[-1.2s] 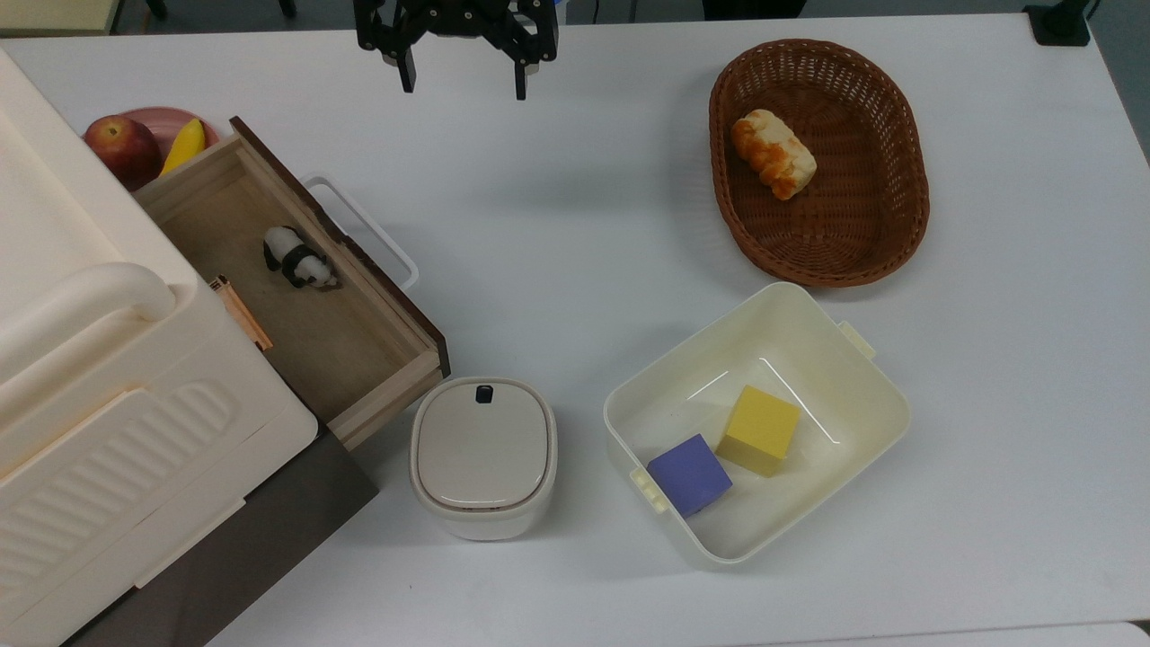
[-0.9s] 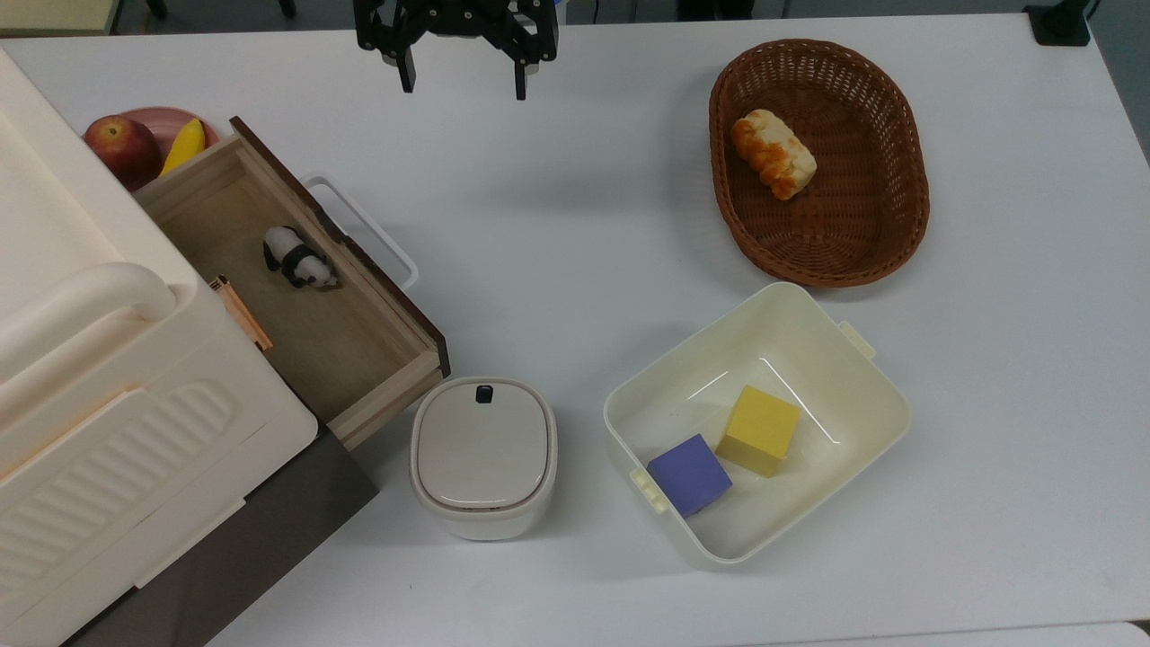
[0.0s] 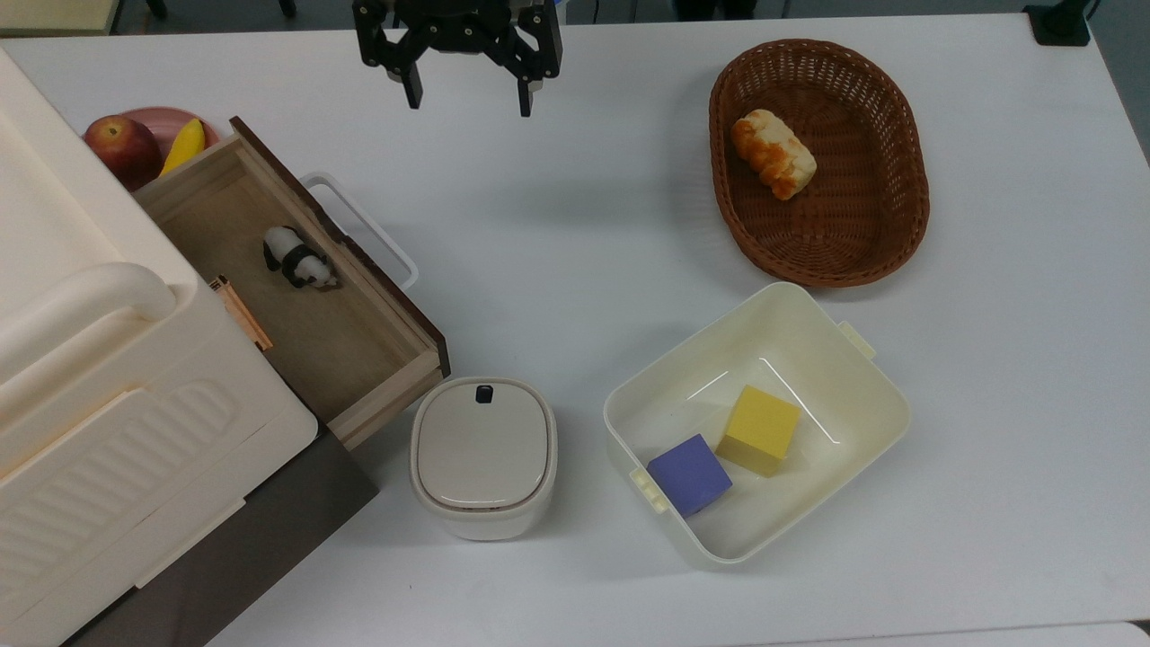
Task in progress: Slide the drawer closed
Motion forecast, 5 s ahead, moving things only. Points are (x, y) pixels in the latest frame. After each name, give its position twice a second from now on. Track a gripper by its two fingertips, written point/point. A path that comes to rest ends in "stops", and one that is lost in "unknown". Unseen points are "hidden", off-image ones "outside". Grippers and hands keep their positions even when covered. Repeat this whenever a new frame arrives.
wooden drawer with white handle: (273, 295) (273, 295) (273, 295) (273, 295) (273, 295) (273, 295) (272, 295) (260, 303) (222, 327) (191, 348) (167, 365)
toy panda: (300, 259) (300, 259) (300, 259) (300, 259) (300, 259) (300, 259) (299, 259) (286, 267) (253, 286) hidden hidden
gripper: (422, 103)/(522, 110) (505, 127)/(514, 128) (511, 143)/(512, 144) (469, 194)/(470, 194) (458, 215)/(458, 215) (438, 236)/(439, 236) (409, 248)/(409, 249) (401, 255)/(401, 256) (358, 281)/(358, 282) (328, 293)/(328, 294) (294, 297)/(294, 298)

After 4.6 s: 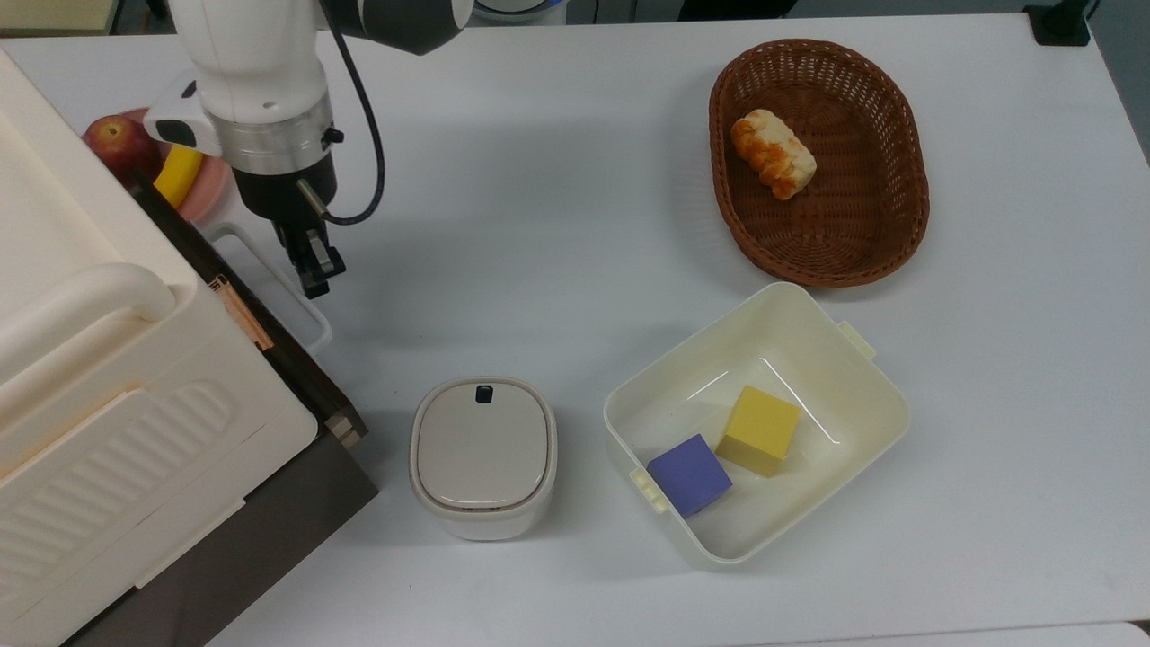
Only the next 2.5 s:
wooden drawer with white handle: (185, 352) (160, 370) stops
gripper: (319, 293)/(319, 293) (287, 301)/(288, 302) (289, 304)/(290, 304) (490, 310)/(491, 311) (489, 139)/(531, 143) (445, 117)/(543, 119)

